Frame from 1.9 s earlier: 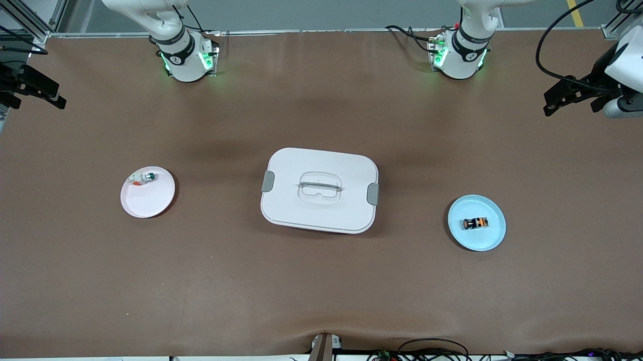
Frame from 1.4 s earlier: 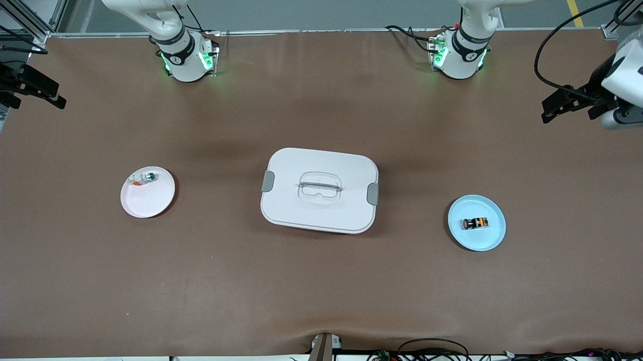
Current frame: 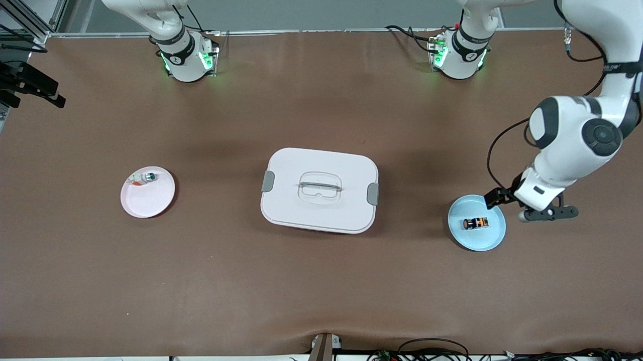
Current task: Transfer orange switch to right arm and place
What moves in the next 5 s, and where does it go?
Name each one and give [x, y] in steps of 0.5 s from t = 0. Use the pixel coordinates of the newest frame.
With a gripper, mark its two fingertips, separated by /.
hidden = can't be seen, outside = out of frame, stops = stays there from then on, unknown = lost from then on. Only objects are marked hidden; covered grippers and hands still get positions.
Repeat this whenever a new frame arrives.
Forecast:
orange and black switch: [475, 223] [475, 223] [475, 223] [475, 223] [475, 223] [475, 223] [473, 219] [470, 214] [456, 207] [421, 196] [371, 178]
robot's left gripper: [490, 207]/[520, 204] [473, 220]/[500, 218] [468, 224]/[494, 222] [464, 226]/[490, 223] [464, 227]/[489, 225] [465, 228]/[485, 226] [468, 230]/[487, 228] [470, 221]/[491, 220] [449, 212]/[470, 207] [412, 201]/[431, 189] [363, 187]/[376, 169]

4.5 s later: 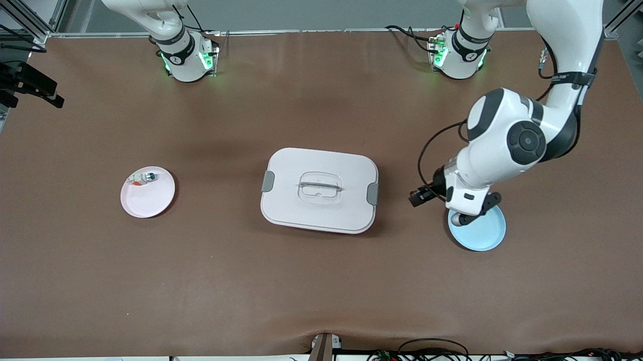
orange and black switch: [421, 196] [371, 178] [332, 162] [305, 154] [287, 154] [279, 154] [285, 156] [288, 157] stops
robot's left gripper: [412, 201]/[431, 189] [363, 187]/[376, 169] [324, 174]/[334, 153] [290, 168]/[297, 145] [272, 170]/[277, 147] [273, 174]/[277, 150] [278, 172]/[282, 148] [282, 172]/[286, 148] [287, 175]/[290, 151] stops
robot's right gripper: [19, 104]/[61, 105] [18, 104]/[61, 105] [21, 104]/[63, 105] [53, 132]/[91, 133] [72, 141]/[106, 141] [154, 150]/[176, 144] [214, 145]/[236, 133] [249, 152]/[271, 142] [262, 155]/[285, 148] [269, 152]/[292, 146] [274, 154]/[297, 147]

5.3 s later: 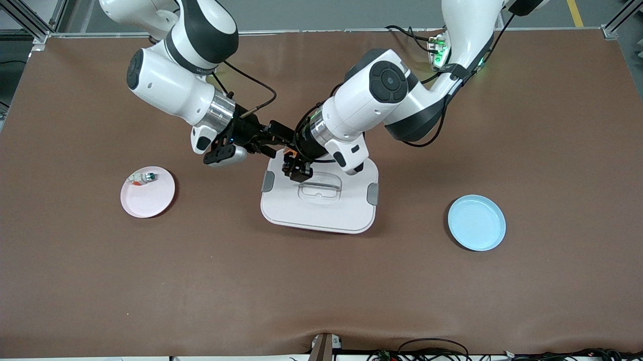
orange and black switch: [292, 158] [292, 159] [292, 160] [287, 164] [279, 167] [253, 172] [222, 177] [194, 176] [168, 174] [149, 175] [139, 180]
robot's left gripper: [287, 174]/[290, 150] [287, 174]/[290, 150] [287, 175]/[290, 150] [288, 179]/[292, 146] [308, 185]/[313, 153] [348, 184]/[364, 155] [422, 186]/[450, 163] [488, 174]/[526, 157] [517, 167]/[557, 153] [533, 169]/[574, 157] [544, 165]/[587, 156]
robot's right gripper: [277, 155]/[300, 149] [284, 155]/[300, 151] [289, 154]/[299, 151] [289, 154]/[300, 151] [275, 163]/[287, 156] [244, 172]/[255, 162] [210, 183]/[218, 171] [178, 185]/[182, 172] [159, 180]/[162, 168] [135, 180]/[140, 169] [127, 187]/[132, 176]

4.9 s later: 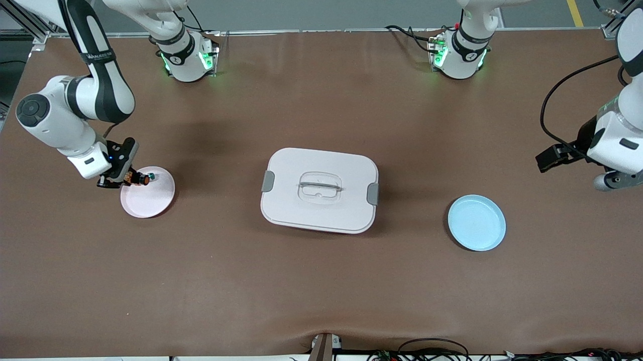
orange and black switch: [138, 178] [142, 184] [146, 189] [150, 191] [153, 192] stops
robot's left gripper: [542, 169]/[584, 159] [556, 150]/[600, 146] [555, 145]/[600, 141] [554, 143]/[598, 139] stops
robot's right gripper: [127, 184]/[132, 173] [132, 192]/[137, 181] [137, 195]/[141, 185] [141, 196]/[145, 186] [144, 197]/[148, 186] [145, 198]/[149, 188] [140, 206]/[148, 186] [138, 203]/[152, 180] [130, 189]/[148, 167] [112, 165]/[135, 146] [86, 131]/[116, 118]

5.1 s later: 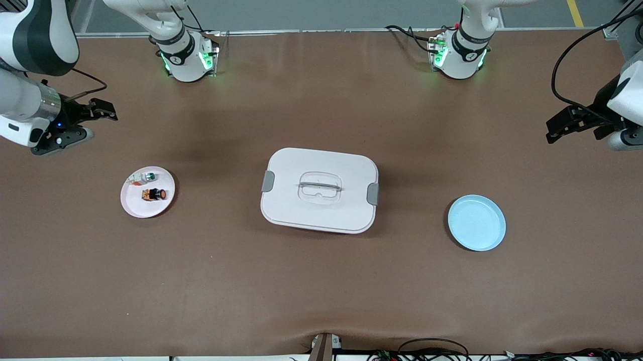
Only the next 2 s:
robot's right gripper: [84, 129]/[115, 118] [73, 126]/[108, 119] [47, 131]/[85, 126] [14, 123]/[57, 120] [8, 116]/[52, 116]

